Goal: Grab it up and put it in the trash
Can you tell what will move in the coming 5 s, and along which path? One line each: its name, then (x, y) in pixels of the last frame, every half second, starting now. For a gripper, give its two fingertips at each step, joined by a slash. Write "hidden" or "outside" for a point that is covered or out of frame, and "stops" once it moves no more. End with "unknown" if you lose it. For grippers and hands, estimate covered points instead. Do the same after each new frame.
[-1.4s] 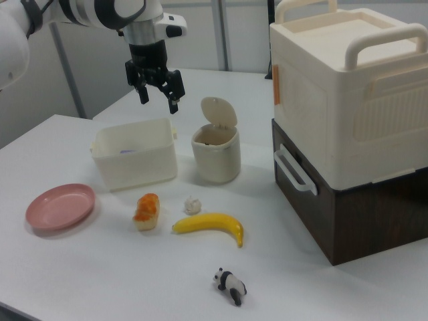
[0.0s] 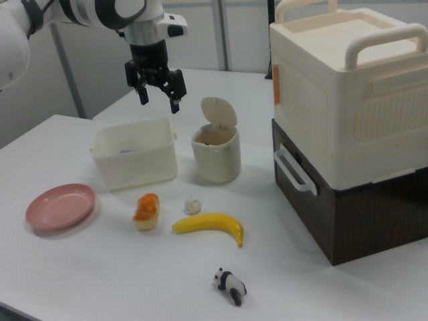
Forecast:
crumpled white paper ball: (193, 205) (193, 205) (193, 205) (193, 205) (193, 205) (193, 205) (193, 205) (193, 206) (194, 196) (194, 158) (202, 131)
gripper: (175, 112)/(147, 104) (175, 111)/(147, 104) (173, 114)/(145, 106) (182, 153)/(157, 148) (193, 182)/(170, 177) (202, 194)/(179, 190) (200, 201)/(177, 199) (200, 206)/(184, 205) (197, 201)/(194, 201) (198, 154)/(195, 154) (201, 131)/(198, 130)

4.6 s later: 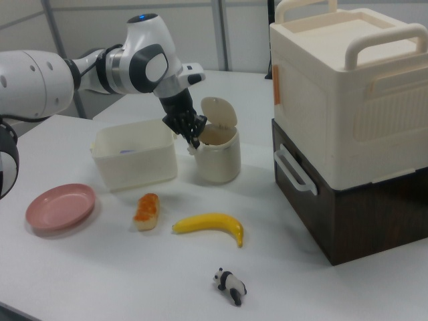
crumpled white paper ball: (195, 148) (205, 125) (208, 127) hidden hidden hidden hidden hidden hidden hidden hidden
gripper: (197, 146)/(194, 146) (205, 122)/(203, 121) (210, 126)/(207, 124) (212, 130)/(206, 127) (219, 131)/(201, 123) (197, 135)/(175, 133) (195, 121)/(167, 116) (189, 116)/(160, 109) (186, 115)/(158, 106) (191, 109)/(164, 101) (193, 110)/(165, 102)

